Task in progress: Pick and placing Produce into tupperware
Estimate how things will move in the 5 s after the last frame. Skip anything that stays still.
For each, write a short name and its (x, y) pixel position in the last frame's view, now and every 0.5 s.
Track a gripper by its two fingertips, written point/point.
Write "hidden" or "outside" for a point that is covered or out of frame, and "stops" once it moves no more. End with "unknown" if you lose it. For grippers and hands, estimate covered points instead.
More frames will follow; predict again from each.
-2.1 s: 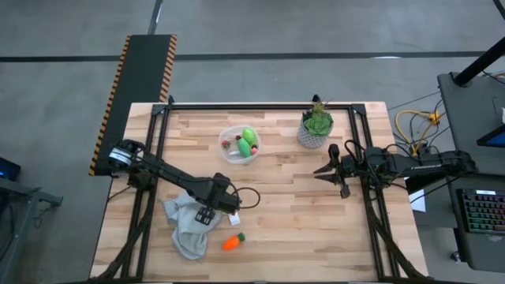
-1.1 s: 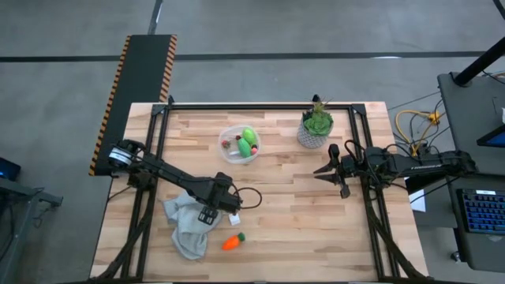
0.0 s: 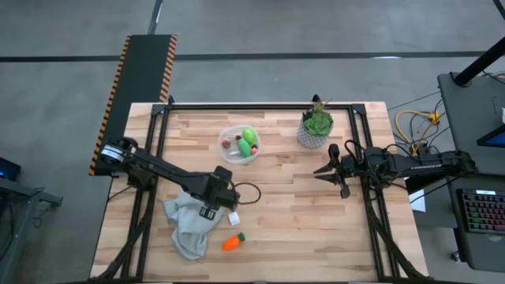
robot's left gripper: (226, 190)/(223, 198) (238, 159)/(236, 168) (235, 145)/(234, 154) (236, 143)/(235, 155) (240, 154)/(239, 166) (243, 184)/(242, 196) (239, 211)/(240, 222) (230, 221)/(234, 233) (228, 232)/(231, 245) (231, 234)/(234, 247) (232, 236)/(235, 249)

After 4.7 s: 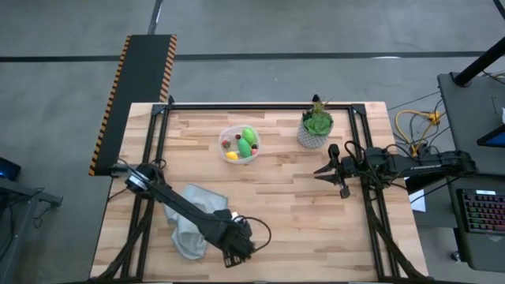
robot's left gripper: (232, 235)/(235, 248) (232, 236)/(234, 249) (234, 236)/(234, 248) (234, 238)/(234, 247) (239, 213)/(239, 222) (243, 153)/(243, 161) (237, 129)/(237, 136) (234, 130)/(235, 138) (244, 129)/(245, 138) (253, 133)/(253, 139) (206, 150)/(206, 150)

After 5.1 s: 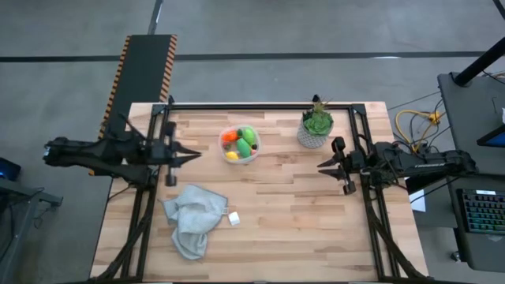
robot's left gripper: (199, 151)/(199, 151) (188, 160)/(188, 160) (192, 164)/(192, 164) (195, 166)/(195, 166) (195, 165)/(195, 165) (196, 165)/(196, 165) (196, 169)/(196, 169) stops

